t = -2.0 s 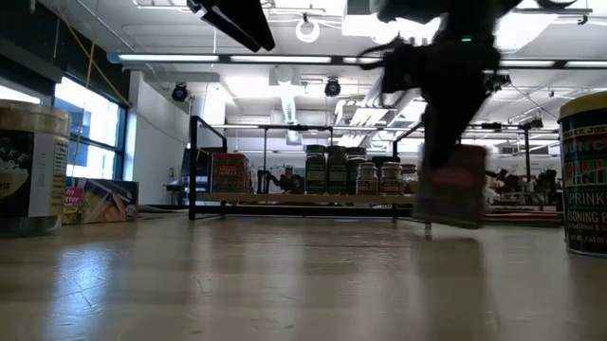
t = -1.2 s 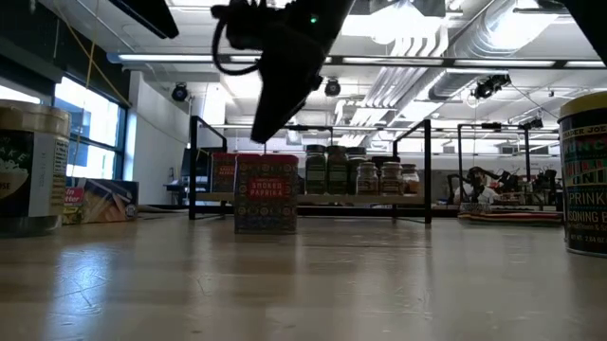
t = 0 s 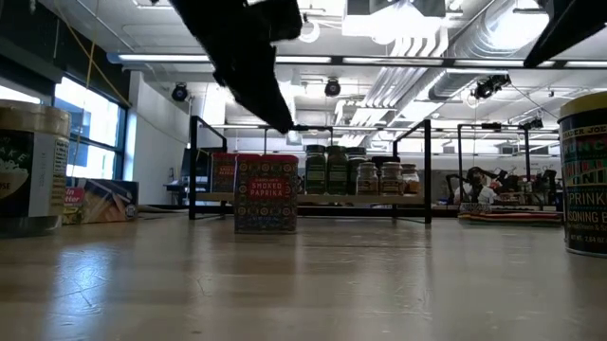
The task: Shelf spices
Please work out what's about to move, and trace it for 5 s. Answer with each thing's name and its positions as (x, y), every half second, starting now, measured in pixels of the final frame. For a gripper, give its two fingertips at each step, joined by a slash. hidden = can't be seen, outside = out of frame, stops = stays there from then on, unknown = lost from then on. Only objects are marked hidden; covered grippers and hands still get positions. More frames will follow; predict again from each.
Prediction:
red smoked paprika tin: (266, 193) (266, 193) (257, 163) (242, 152) (232, 171) (228, 171) stops
robot's left gripper: (289, 130)/(291, 127) (278, 176)/(280, 182) (269, 147)/(266, 152) (250, 139)/(250, 143) (239, 157)/(237, 162) (233, 150)/(230, 159) (234, 134)/(230, 144) (244, 95)/(247, 102) (262, 23)/(273, 18) (249, 24)/(264, 19) (250, 25)/(266, 20)
robot's right gripper: (546, 48)/(527, 64) (547, 58)/(527, 72) (545, 56)/(526, 71) (544, 55)/(525, 70) (544, 55)/(525, 70) (544, 55)/(525, 70) (544, 54)/(524, 70) (531, 39)/(512, 58) outside outside outside/(600, 79)

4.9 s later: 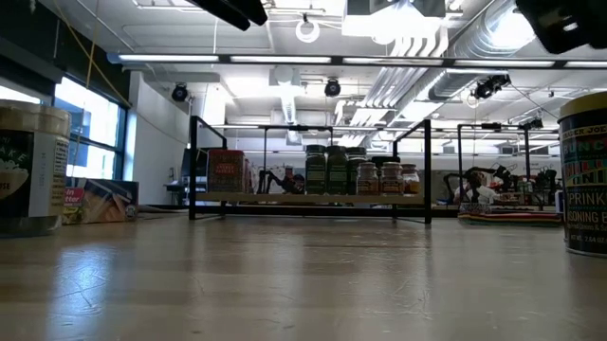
white-lidded bagel seasoning jar: hidden (487, 168) (395, 159) (369, 156) (365, 163) (362, 172) (360, 177) (360, 177) (360, 177) (360, 177) (354, 172)
robot's left gripper: (250, 25)/(265, 20) (250, 26)/(265, 21) (249, 28)/(264, 22) (249, 31)/(262, 24) (249, 31)/(263, 23) (250, 36)/(257, 27) outside (374, 96)/(326, 111) (396, 121)/(345, 132) (395, 127)/(350, 134) (389, 135)/(359, 135)
robot's right gripper: outside (573, 103)/(478, 113) (389, 122)/(356, 119) (383, 109)/(351, 109) (372, 122)/(343, 124) (373, 68)/(342, 84) outside/(446, 1) outside/(469, 5) stops

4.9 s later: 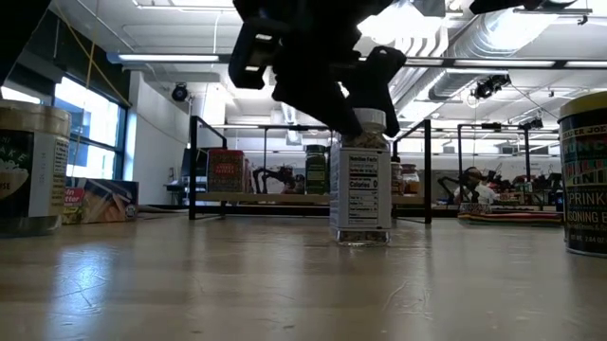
white-lidded bagel seasoning jar: (360, 177) (329, 149) (300, 130) (280, 149) (267, 162) (257, 170) stops
robot's left gripper: (396, 135)/(359, 138) (363, 120)/(350, 107) (318, 109)/(320, 102) (287, 134)/(293, 133) (271, 147)/(278, 147) (262, 155)/(270, 156) (261, 157)/(268, 157) (259, 157)/(270, 157) (273, 108)/(282, 105) outside outside

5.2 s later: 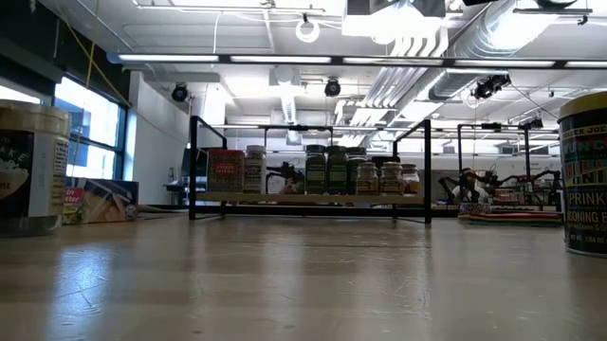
robot's left gripper: outside outside outside (135, 80)/(55, 71) (96, 66)/(57, 28) (114, 113)/(65, 101) (107, 117)/(75, 106) (207, 80)/(202, 74) (131, 69)/(128, 60) (41, 52)/(21, 30) (87, 71)/(95, 54)

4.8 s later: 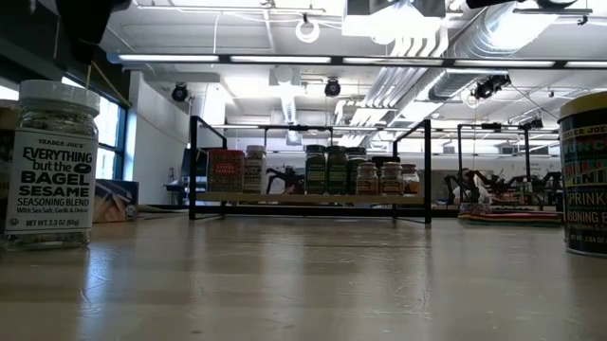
white-lidded bagel seasoning jar: (53, 165) (53, 165) (62, 166) (74, 168) (172, 140) (273, 133) (278, 161) (279, 167) (281, 169) stops
robot's left gripper: (84, 67)/(88, 49) (42, 115)/(36, 111) (62, 121)/(57, 114) (62, 134)/(56, 130) (172, 105)/(173, 91) (272, 117)/(270, 116) (278, 149)/(271, 152) (283, 151)/(276, 155) (285, 150)/(281, 156) (283, 153)/(283, 157) (285, 152)/(287, 156)

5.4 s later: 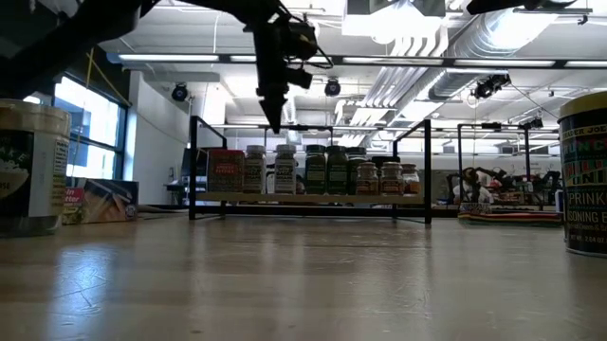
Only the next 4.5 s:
robot's left gripper: (277, 131)/(277, 135) (258, 139)/(259, 142) (259, 141)/(259, 142) (258, 142)/(259, 142) (259, 147)/(260, 148) (260, 148)/(261, 148) (265, 147)/(266, 147) (263, 138)/(264, 138) (251, 81)/(253, 80) outside

